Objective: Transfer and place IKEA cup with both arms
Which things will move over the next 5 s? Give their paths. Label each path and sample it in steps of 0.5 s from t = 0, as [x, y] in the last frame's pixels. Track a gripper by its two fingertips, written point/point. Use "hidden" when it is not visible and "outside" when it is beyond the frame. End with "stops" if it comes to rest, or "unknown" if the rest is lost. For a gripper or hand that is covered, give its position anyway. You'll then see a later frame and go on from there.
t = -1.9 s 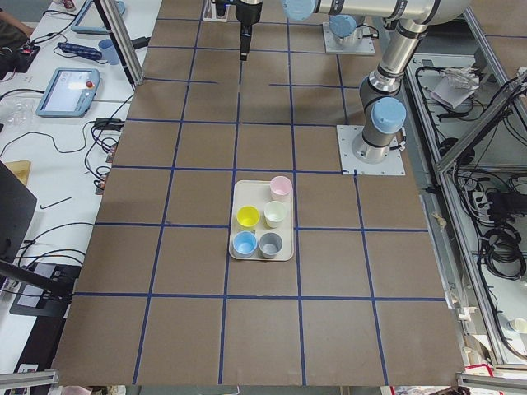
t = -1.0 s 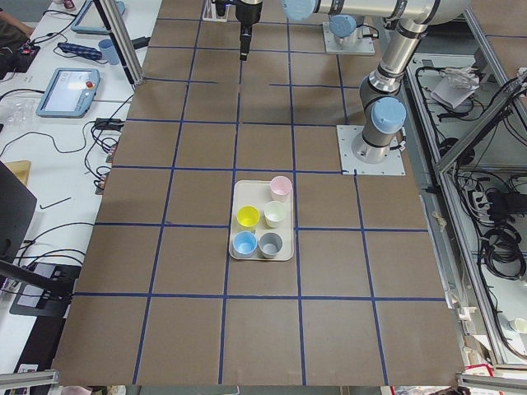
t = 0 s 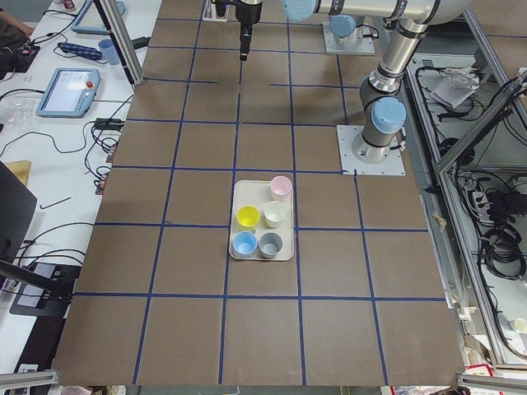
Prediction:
robot's left gripper: [243, 61]/[244, 44] [243, 61]/[244, 44] [243, 55]/[243, 35] [243, 50]/[242, 24] [242, 42]/[238, 14] [242, 25]/outside [247, 17]/outside [249, 11]/outside [249, 12]/outside [248, 4]/outside [246, 0]/outside

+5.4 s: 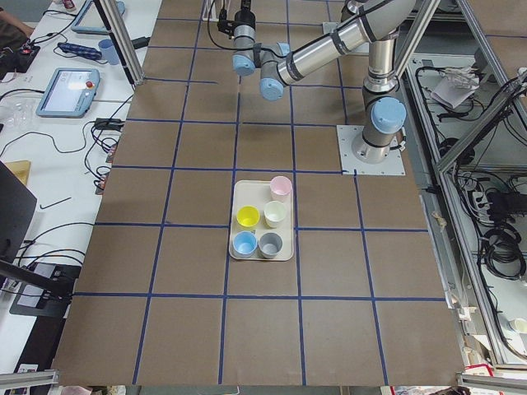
light blue cup: hidden hidden hidden hidden hidden hidden hidden hidden hidden [232, 89] [238, 128]
robot's left gripper: outside outside outside outside outside outside outside [242, 6]/[242, 5] [233, 50]/[233, 49] [231, 95]/[231, 94] [235, 137]/[235, 136]

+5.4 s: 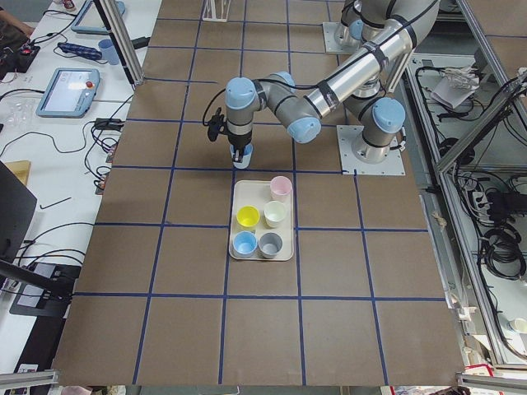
light blue cup: [241, 156] [243, 169] [245, 182] [246, 193] [244, 191] stops
robot's left gripper: [240, 163]/[240, 163] [244, 186]/[245, 186] [245, 195]/[246, 195] [245, 201]/[248, 186] [246, 200]/[249, 181] [244, 201]/[248, 182] [242, 194]/[246, 174] [227, 145]/[231, 124] [233, 81]/[237, 64] [242, 62]/[246, 46] [250, 59]/[251, 42]

